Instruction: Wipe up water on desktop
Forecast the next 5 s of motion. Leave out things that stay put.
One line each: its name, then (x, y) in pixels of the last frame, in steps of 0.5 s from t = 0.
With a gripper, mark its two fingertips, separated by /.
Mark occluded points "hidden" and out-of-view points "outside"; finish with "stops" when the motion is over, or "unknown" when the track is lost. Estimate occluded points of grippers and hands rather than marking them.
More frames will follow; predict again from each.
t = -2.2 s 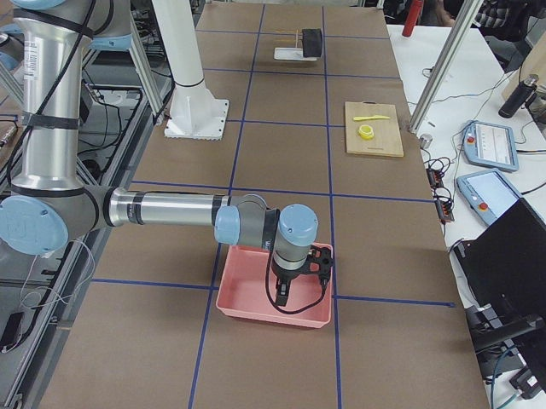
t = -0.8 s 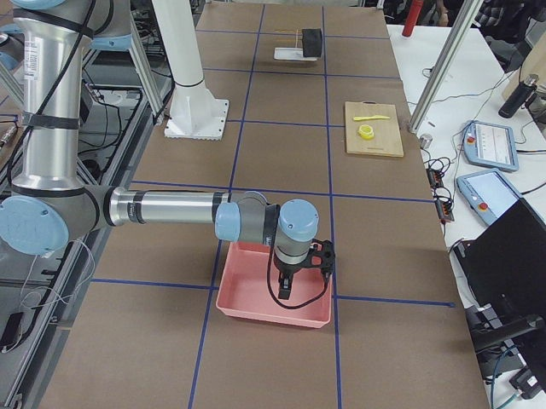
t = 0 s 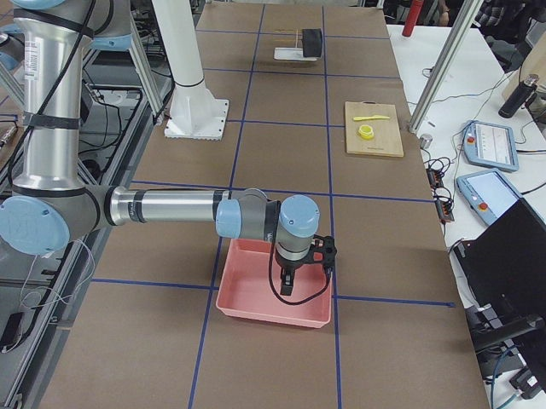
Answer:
robot's left gripper: outside outside outside outside (315, 7)/(317, 10) (311, 22)/(314, 25) (308, 28)/(310, 31) (308, 32)/(309, 34) (307, 32)/(308, 33) (308, 31)/(308, 32) (311, 24)/(311, 24)
robot's right gripper: (288, 259)/(285, 289) (290, 255)/(288, 285) (295, 241)/(296, 270) (295, 243)/(296, 272) (296, 243)/(296, 272) (296, 242)/(296, 271) (296, 241)/(295, 270) (297, 237)/(296, 266) (299, 234)/(298, 263) stops

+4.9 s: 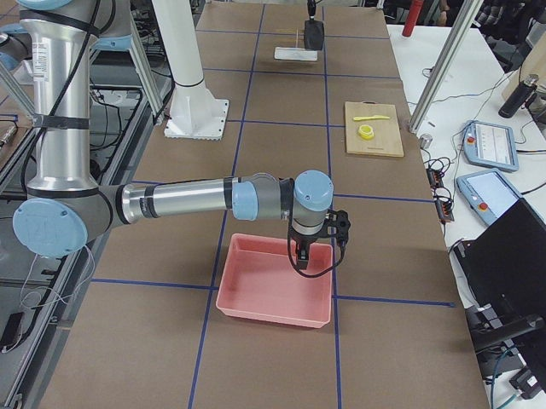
dark grey cloth: (314, 36) (319, 41) (324, 45) (329, 50) (320, 67) (311, 84) (307, 94) (306, 98) (305, 98) (306, 105) (308, 119)
robot's left gripper: (310, 25)/(310, 25) (316, 15)/(316, 15) (327, 15)/(327, 15) (328, 39)/(328, 39) (321, 64)/(322, 64) (311, 75)/(311, 75) (305, 82)/(306, 82) (306, 84)/(306, 84) (306, 86)/(307, 86) (307, 87)/(307, 87) (305, 85)/(311, 86)
robot's right gripper: (302, 234)/(301, 263) (312, 217)/(313, 245) (328, 173)/(335, 198) (327, 140)/(341, 161) (318, 112)/(334, 128) (302, 99)/(318, 111) (292, 96)/(308, 106) (288, 96)/(304, 106) (290, 98)/(299, 104) (295, 100)/(295, 101) (294, 100)/(295, 100)

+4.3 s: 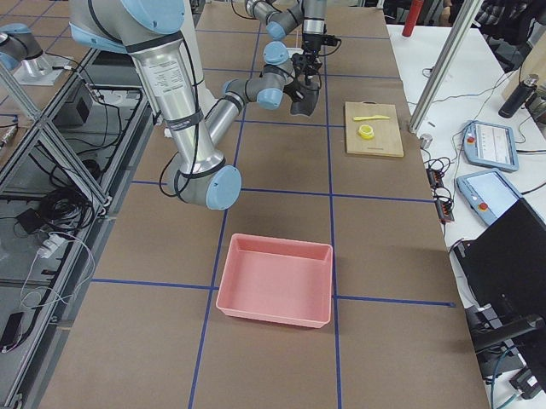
dark grey cloth: (305, 98) (307, 112) (309, 126) (311, 140) (304, 160) (297, 179) (283, 164) (269, 148) (275, 152) (290, 167) (294, 176)
robot's left gripper: (306, 86)/(307, 86) (307, 87)/(307, 87) (306, 78)/(315, 80) (310, 60)/(318, 61) (318, 43)/(327, 45) (317, 32)/(323, 36) (318, 28)/(324, 33) (319, 25)/(326, 30) stops
robot's right gripper: (294, 100)/(296, 101) (295, 100)/(295, 100) (295, 104)/(295, 104) (305, 128)/(305, 128) (306, 155)/(306, 155) (290, 169)/(290, 170) (273, 154)/(273, 154) (256, 133)/(256, 133) (269, 140)/(269, 140) (290, 160)/(290, 160) (298, 175)/(298, 175)

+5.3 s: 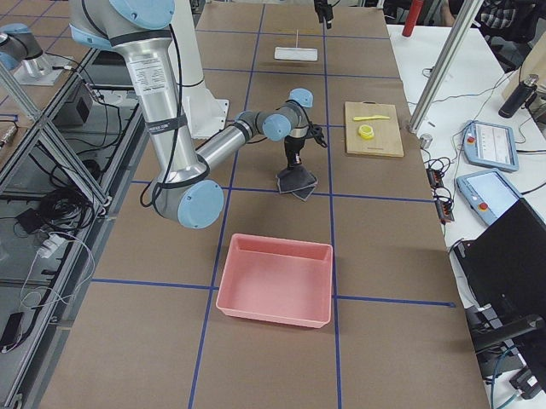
dark grey cloth: (297, 181) (276, 164) (281, 164) (289, 166) (297, 168) (325, 163) (355, 156) (338, 188) (319, 220) (307, 243) (303, 255)
robot's left gripper: (321, 25)/(328, 30) (320, 22)/(327, 29) (318, 9)/(320, 18) (318, 4)/(319, 14) stops
robot's right gripper: (289, 169)/(289, 169) (267, 152)/(267, 152) (252, 142)/(252, 142) (271, 147)/(271, 147) (299, 158)/(299, 159) (328, 159)/(328, 159) (354, 141)/(354, 142) (347, 169)/(347, 170) (315, 205)/(315, 205) (301, 226)/(301, 227) (292, 231)/(291, 248)

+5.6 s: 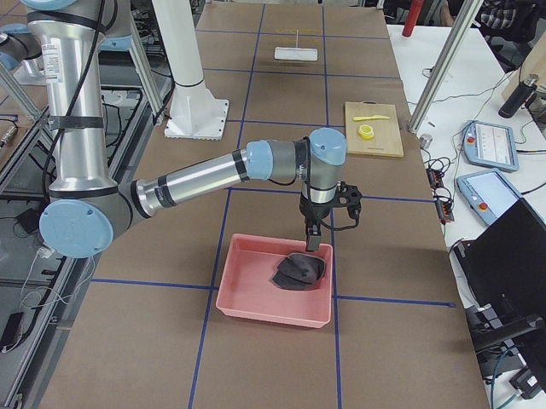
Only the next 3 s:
robot's left gripper: outside/(318, 5) outside outside outside outside stops
robot's right gripper: (308, 225)/(310, 251) (311, 252)/(311, 281) (304, 270)/(302, 302) stops

